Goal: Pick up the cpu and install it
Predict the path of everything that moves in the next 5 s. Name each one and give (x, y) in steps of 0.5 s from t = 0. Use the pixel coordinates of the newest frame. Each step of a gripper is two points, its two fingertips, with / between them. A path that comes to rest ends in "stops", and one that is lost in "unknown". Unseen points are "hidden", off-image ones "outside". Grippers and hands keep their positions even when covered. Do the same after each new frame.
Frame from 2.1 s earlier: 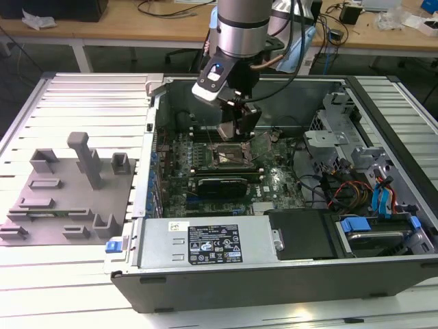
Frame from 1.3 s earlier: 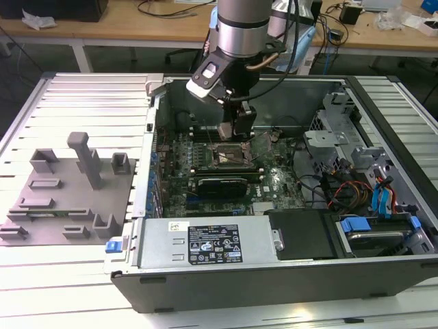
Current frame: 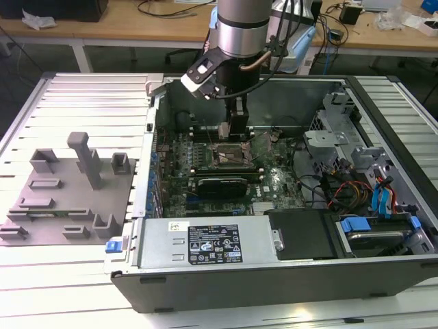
square silver CPU: (229, 130) (229, 132) (229, 135) (229, 139) (229, 144) (230, 147) (231, 151) stops
gripper: (233, 141)/(231, 126) (232, 141)/(232, 126) (232, 146)/(230, 131) (233, 150)/(230, 135) (233, 155)/(230, 140) (234, 158)/(231, 143) (233, 161)/(232, 146) (233, 159)/(231, 145) (233, 161)/(231, 147) stops

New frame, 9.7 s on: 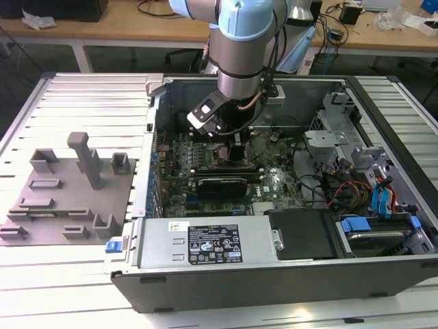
gripper: (232, 164)/(229, 148) (232, 164)/(230, 148) (232, 162)/(230, 146) (232, 162)/(230, 146) (231, 159)/(230, 151) (231, 155)/(231, 155) (231, 155)/(231, 155) (231, 155)/(231, 155) (231, 152)/(231, 152) (232, 147)/(232, 147) (233, 141)/(233, 141)

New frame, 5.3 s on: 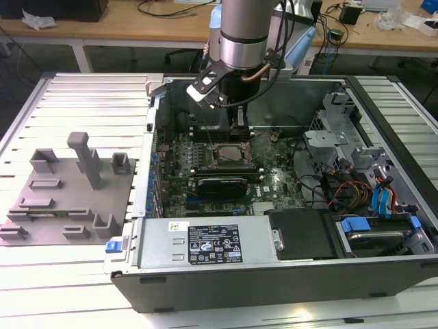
gripper: (233, 141)/(233, 141) (233, 141)/(233, 141) (233, 141)/(233, 141) (233, 140)/(233, 139) (233, 138)/(233, 138) (234, 136)/(234, 136) (234, 134)/(234, 133) (244, 133)/(244, 133) (253, 133)/(253, 133) (264, 133)/(264, 133) (272, 133)/(272, 133)

